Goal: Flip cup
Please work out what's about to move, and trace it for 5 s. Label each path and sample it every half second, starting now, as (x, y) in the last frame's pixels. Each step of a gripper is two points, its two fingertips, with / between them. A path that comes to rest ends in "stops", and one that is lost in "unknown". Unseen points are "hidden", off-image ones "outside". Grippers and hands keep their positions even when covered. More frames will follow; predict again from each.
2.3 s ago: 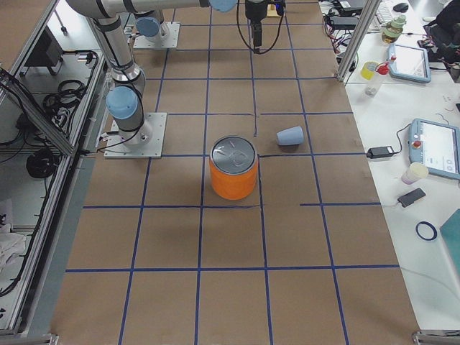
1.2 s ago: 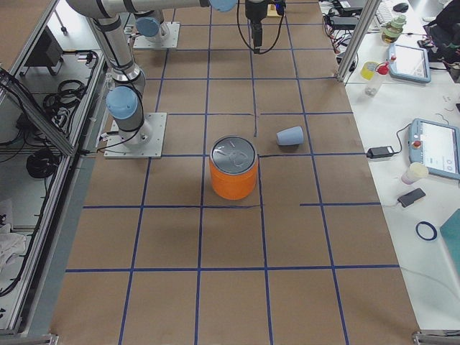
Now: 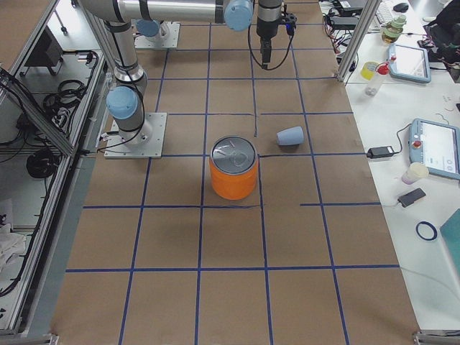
light blue cup: (290, 136) (290, 136) (290, 135) (291, 130) (291, 125) (291, 118) (279, 82) (272, 67) (267, 65) (263, 65) (259, 65)
robot's right gripper: (263, 54)/(264, 68) (281, 90)/(281, 105) (288, 115)/(290, 130) (288, 128)/(293, 143) (288, 132)/(292, 145) (288, 113)/(294, 125) (275, 78)/(286, 86) (266, 64)/(280, 66) (262, 64)/(275, 62) (255, 65)/(269, 63) (253, 67)/(266, 65)

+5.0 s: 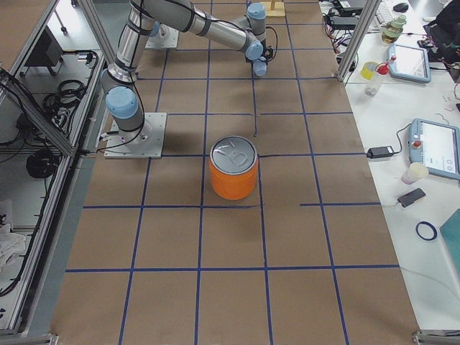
robot's left gripper: outside outside outside outside outside (247, 2)/(249, 4) (254, 22)/(257, 19) (259, 39)/(263, 34) (261, 50)/(264, 43) (260, 57)/(264, 49) (258, 61)/(262, 54)
robot's right gripper: (253, 67)/(266, 65) (250, 67)/(266, 65) (249, 61)/(266, 59) (244, 42)/(262, 41) (234, 29)/(252, 33) (235, 27)/(248, 37) (239, 22)/(243, 36) (245, 26)/(246, 40) (245, 28)/(245, 43) stops

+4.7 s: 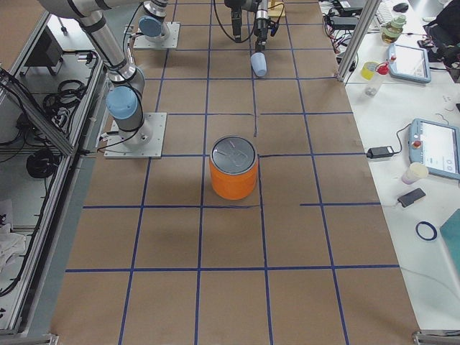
light blue cup: (259, 64) (259, 64) (260, 64) (263, 59) (270, 48) (273, 39) (273, 31) (273, 24) (273, 22) (273, 25) (274, 27)
robot's left gripper: (259, 59)/(263, 51) (258, 61)/(262, 55) (261, 60)/(263, 58) (265, 55)/(265, 55) (275, 43)/(275, 43) (272, 39)/(272, 39) (269, 25)/(269, 26) (272, 20)/(272, 20) (273, 23)/(273, 24) (273, 27)/(273, 27) (274, 29)/(274, 29)
robot's right gripper: (239, 28)/(239, 42) (245, 27)/(245, 41) stops

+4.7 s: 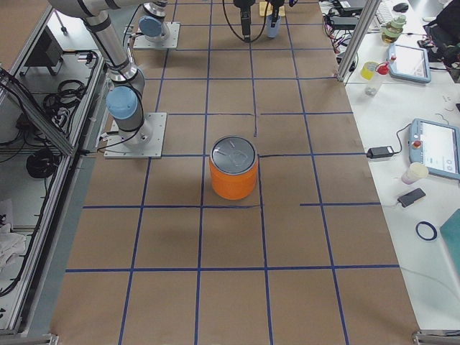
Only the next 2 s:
robot's left gripper: (273, 28)/(273, 28) (274, 29)/(274, 30) (275, 23)/(275, 29) (272, 9)/(272, 16) outside

